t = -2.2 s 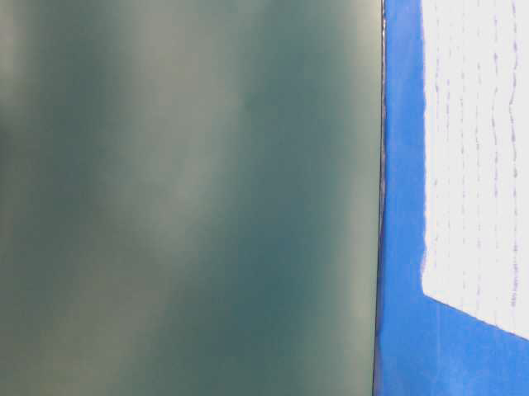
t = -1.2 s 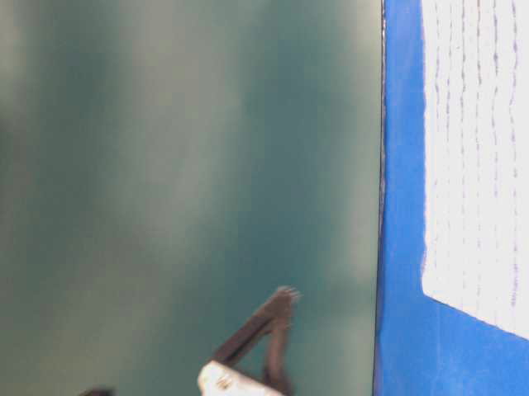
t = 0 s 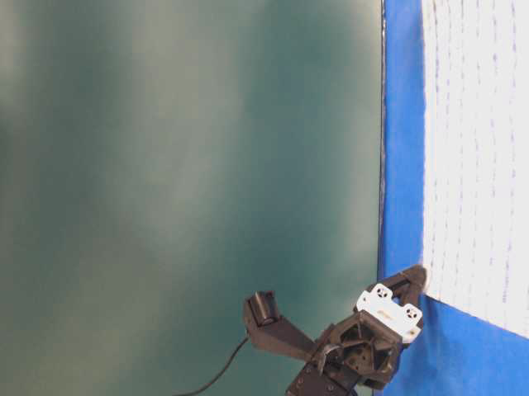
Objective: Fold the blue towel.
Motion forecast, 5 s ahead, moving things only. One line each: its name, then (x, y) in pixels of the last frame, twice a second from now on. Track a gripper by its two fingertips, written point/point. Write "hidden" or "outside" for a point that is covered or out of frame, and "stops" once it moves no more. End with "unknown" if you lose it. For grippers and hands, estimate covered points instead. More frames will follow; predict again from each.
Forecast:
white towel with blue stripes: (478, 158) (478, 158) (462, 162) (465, 161) (488, 167) (505, 171) stops
left gripper: (420, 266)/(425, 271) (421, 270)/(426, 273) (375, 267)/(379, 271) (394, 283)/(399, 287) (438, 300)/(448, 308) (465, 306)/(482, 318) (462, 298)/(488, 306) (462, 287)/(485, 295) (463, 275)/(477, 284) (499, 279)/(507, 284) (490, 280)/(497, 286)

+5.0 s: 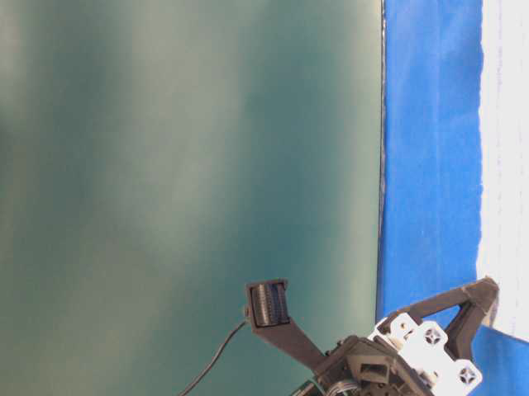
white towel with blue stripes: (505, 169) (502, 177) (470, 176) (439, 175) (420, 142) (417, 78) (403, 37) (429, 33) (482, 54) (479, 92) (476, 105)
left gripper: (490, 280)/(497, 285) (479, 296)/(485, 303) (408, 285)/(414, 291) (337, 274)/(344, 278) (317, 178)/(326, 185) (317, 32)/(331, 39) outside outside (493, 1)/(509, 3) (512, 50)/(527, 59) (436, 106)/(447, 116)
right gripper: outside outside outside outside (300, 10)/(304, 5) (289, 82)/(293, 79) outside outside (343, 133)/(347, 130) (351, 165)/(355, 162) (334, 139)/(340, 134)

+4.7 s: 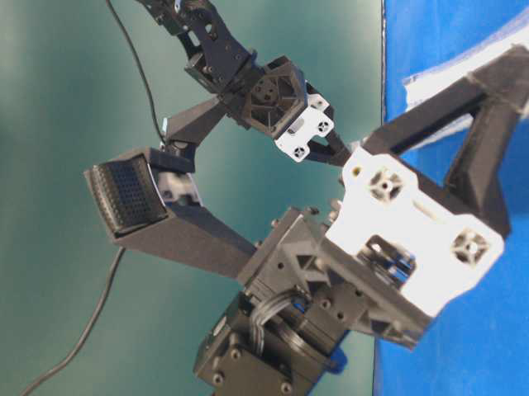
white towel with blue stripes: (478, 95) (475, 111) (473, 128) (472, 131) (472, 131) (472, 131) (472, 131) (472, 131) (472, 131) (466, 134) (453, 133)
left gripper: (518, 47)/(527, 59) (381, 145)/(393, 153) (243, 243)/(256, 247) (214, 288)/(228, 291) (225, 255)/(237, 260) (322, 194)/(329, 198) (403, 173)/(409, 177) (415, 186)/(421, 191) (415, 182)/(419, 183) (393, 184)/(398, 188) (367, 183)/(373, 188)
right gripper: (351, 166)/(355, 162) (322, 121)/(330, 116) (294, 76)/(304, 70) (261, 27)/(272, 21) (270, 35)/(280, 29) (344, 74)/(350, 69) (413, 97)/(418, 91) (421, 97)/(425, 91) (421, 98)/(425, 92) (406, 102)/(411, 96) (380, 95)/(386, 89)

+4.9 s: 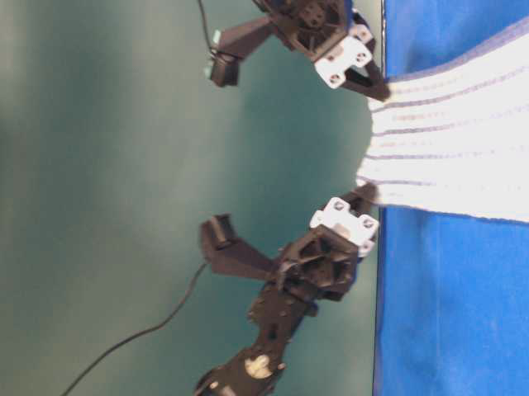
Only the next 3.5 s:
white towel with blue stripes: (455, 134) (443, 130) (468, 117) (490, 113) (501, 120) stops
left gripper: (370, 184)/(376, 189) (357, 181)/(364, 186) (423, 186)/(434, 192) (489, 196)/(497, 204) (527, 205)/(527, 214) (482, 209)/(502, 218) (331, 298)/(355, 304) outside
right gripper: (384, 101)/(389, 95) (369, 74)/(375, 68) (422, 40)/(430, 33) (483, 18)/(489, 11) (523, 19)/(527, 12) (476, 23)/(498, 10) outside outside

